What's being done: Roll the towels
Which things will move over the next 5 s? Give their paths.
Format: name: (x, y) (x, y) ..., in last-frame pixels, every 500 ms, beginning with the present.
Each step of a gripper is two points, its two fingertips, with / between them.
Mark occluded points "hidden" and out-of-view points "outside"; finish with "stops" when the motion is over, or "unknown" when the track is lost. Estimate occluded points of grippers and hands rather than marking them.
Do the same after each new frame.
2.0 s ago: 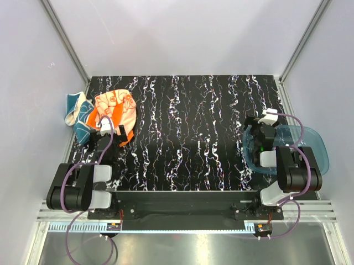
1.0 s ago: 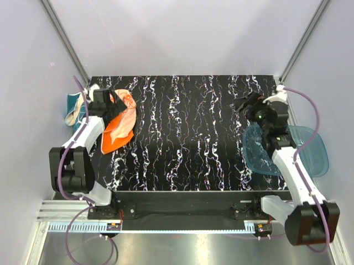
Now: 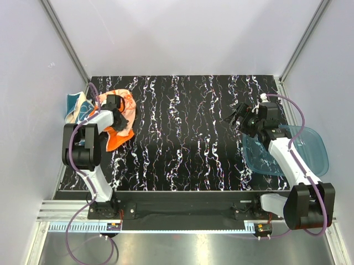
orange Doraemon towel: (116, 117) (139, 115) (157, 123) (159, 123) (159, 123) (158, 122) (159, 121) (164, 122) (169, 123) stops
robot's left gripper: (124, 128)/(124, 128) (150, 100)/(157, 97) (151, 128)/(167, 124) (127, 136)/(141, 130) (128, 135)/(142, 129) (128, 135)/(142, 129) (127, 133)/(142, 129) (130, 133)/(145, 132) (141, 131)/(157, 130) (149, 133)/(163, 133) (155, 133)/(155, 133)
robot's right gripper: (225, 120)/(238, 128) (234, 109)/(249, 117) (228, 119)/(245, 127) (198, 141)/(214, 144) (195, 147)/(206, 150) (198, 152)/(198, 152) (211, 121)/(211, 121) (225, 123)/(225, 123) stops

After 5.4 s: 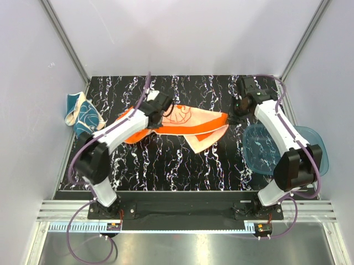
orange Doraemon towel: (172, 124) (185, 131) (182, 152) (173, 146) (172, 131) (172, 131) (171, 131) (171, 131) (171, 130) (172, 125) (172, 124)
robot's left gripper: (151, 126)/(151, 126) (120, 102)/(120, 102) (80, 120)/(80, 120) (113, 110)/(113, 110) (106, 108)/(120, 100) (105, 104)/(116, 98) (123, 122)/(131, 119) (128, 122)/(141, 117) (136, 113)/(138, 112) (131, 96)/(137, 93) (115, 108)/(131, 100)
robot's right gripper: (227, 123)/(227, 123) (240, 98)/(240, 98) (269, 108)/(269, 108) (227, 103)/(227, 103) (224, 87)/(235, 97) (214, 90)/(224, 96) (203, 122)/(204, 123) (203, 129)/(203, 129) (202, 131)/(202, 131) (201, 133)/(201, 133) (200, 118)/(200, 118)

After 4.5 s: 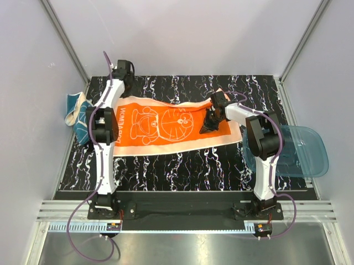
orange Doraemon towel: (172, 125) (172, 124) (172, 124) (172, 124) (172, 124) (173, 124) (172, 123) (167, 122) stops
robot's left gripper: (129, 96)/(137, 91) (114, 108)/(130, 100) (102, 155)/(115, 142) (100, 158)/(110, 145) (102, 160)/(109, 148) (104, 150)/(105, 150) (102, 143)/(102, 143) (91, 144)/(91, 144) stops
robot's right gripper: (201, 133)/(201, 133) (200, 115)/(200, 115) (210, 131)/(215, 133) (215, 136)/(219, 138) (215, 137)/(219, 138) (215, 137)/(219, 138) (224, 136)/(232, 140) (226, 142)/(234, 146) (225, 147)/(235, 151) (227, 145)/(235, 148) (232, 145)/(232, 145)

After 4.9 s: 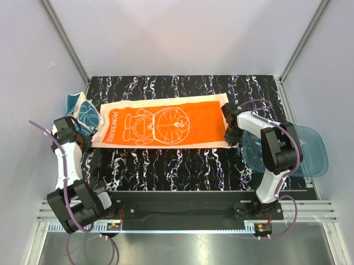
orange Doraemon towel: (164, 123) (163, 127) (163, 122) (164, 117) (166, 114) stops
robot's left gripper: (89, 146)/(89, 146) (88, 146)/(88, 146) (91, 129)/(91, 129) (97, 111)/(97, 111) (98, 111)/(98, 111) (97, 103)/(97, 103) (94, 108)/(105, 98) (85, 106)/(98, 93) (101, 133)/(113, 123) (104, 136)/(109, 131) (103, 133)/(109, 127)
robot's right gripper: (231, 145)/(232, 145) (228, 147)/(228, 147) (225, 123)/(225, 123) (225, 109)/(225, 109) (227, 105)/(227, 105) (226, 97)/(226, 97) (223, 85)/(236, 94) (222, 92)/(236, 102) (203, 118)/(218, 126) (204, 120)/(219, 127) (210, 117)/(224, 125)

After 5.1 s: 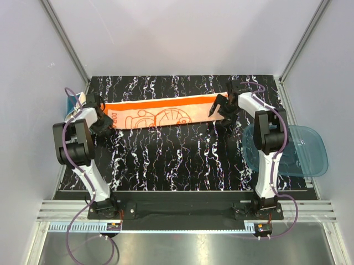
robot's left gripper: (104, 133)/(110, 127) (108, 129)/(113, 123) (109, 127)/(115, 120) (113, 120)/(116, 117) (114, 115)/(114, 115) (99, 120)/(99, 120) (84, 131)/(96, 120) (87, 125)/(101, 115) (95, 127)/(110, 118) (97, 126)/(112, 117) (100, 126)/(115, 117)
robot's right gripper: (210, 117)/(224, 124) (211, 116)/(224, 124) (210, 115)/(223, 123) (211, 115)/(223, 123) (211, 115)/(224, 123) (213, 113)/(225, 121) (220, 109)/(231, 118) (222, 108)/(234, 116) (229, 111)/(236, 115) (231, 113)/(234, 115) (234, 110)/(234, 111)

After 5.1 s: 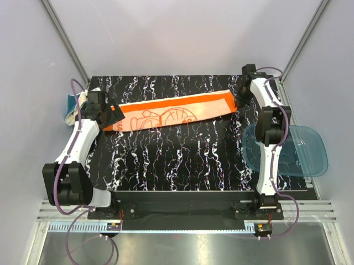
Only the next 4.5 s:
orange Doraemon towel: (171, 112) (190, 112) (184, 110) (174, 110) (169, 112) (163, 113) (162, 114) (162, 114) (163, 114) (163, 127)
robot's left gripper: (106, 125)/(122, 117) (119, 129)/(135, 123) (124, 129)/(140, 124) (117, 130)/(132, 122) (116, 130)/(131, 122) (116, 130)/(130, 122) (114, 130)/(128, 122) (114, 130)/(129, 123) (118, 131)/(133, 124) (120, 131)/(136, 125)
robot's right gripper: (237, 107)/(238, 108) (260, 93)/(261, 93) (214, 77)/(214, 77) (165, 88)/(165, 88) (152, 99)/(152, 99) (140, 126)/(140, 126) (127, 123)/(141, 124) (185, 99)/(197, 104) (194, 122)/(199, 125) (185, 147)/(189, 149)

